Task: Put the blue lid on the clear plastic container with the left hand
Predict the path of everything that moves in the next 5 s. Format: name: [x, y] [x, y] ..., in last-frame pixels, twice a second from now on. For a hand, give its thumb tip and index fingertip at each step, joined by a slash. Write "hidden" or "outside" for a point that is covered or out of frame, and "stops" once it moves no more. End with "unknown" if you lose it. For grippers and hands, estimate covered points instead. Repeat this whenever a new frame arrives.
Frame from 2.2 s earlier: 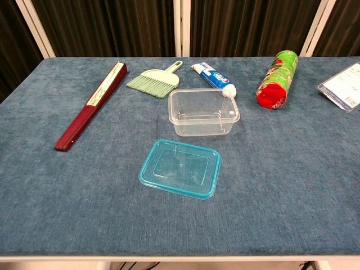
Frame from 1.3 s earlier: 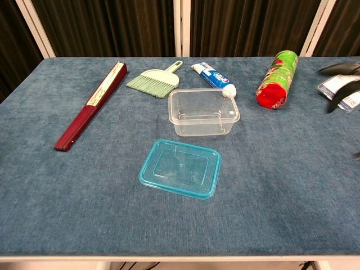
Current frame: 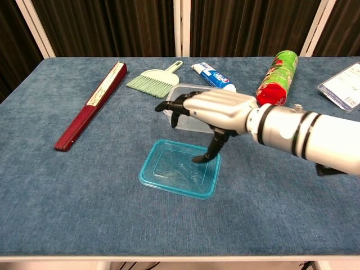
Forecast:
blue plastic lid: [181, 169] [181, 169] [181, 169] [181, 169] [181, 169] [180, 169] [181, 167] [185, 138] [189, 102] [194, 92] [197, 94]
left robot hand: outside outside outside [105, 165]/[152, 114] [145, 187]/[191, 136] [153, 190]/[194, 140] [156, 189]/[194, 141] [157, 159]/[198, 114] [159, 119]/[205, 81] [168, 106]/[209, 76] [172, 107]/[211, 79]
right robot hand: [193, 160]/[173, 127] [192, 144]/[172, 108] [281, 96]/[263, 45] outside outside outside outside outside outside outside outside

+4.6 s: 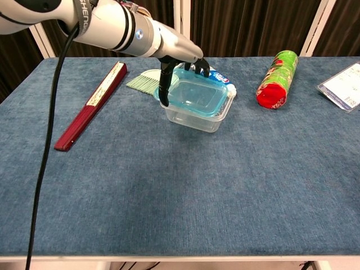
blue plastic lid: [192, 92] [198, 95] [196, 95] [195, 97] [195, 99] [194, 96] [193, 100] [194, 100] [189, 96] [196, 92] [204, 90]
clear plastic container: [197, 105] [197, 105] [196, 104] [195, 106] [195, 106] [193, 103] [193, 106] [194, 107] [190, 100] [197, 96] [203, 97]
left robot hand: [166, 105]/[206, 76] [174, 108]/[213, 80] [174, 108]/[209, 80] [174, 109]/[210, 79] [166, 113]/[203, 83] [156, 119]/[191, 89] [155, 121]/[190, 91] [138, 132]/[178, 100] [134, 143]/[170, 114] [148, 133]/[185, 101] [173, 118]/[210, 83]

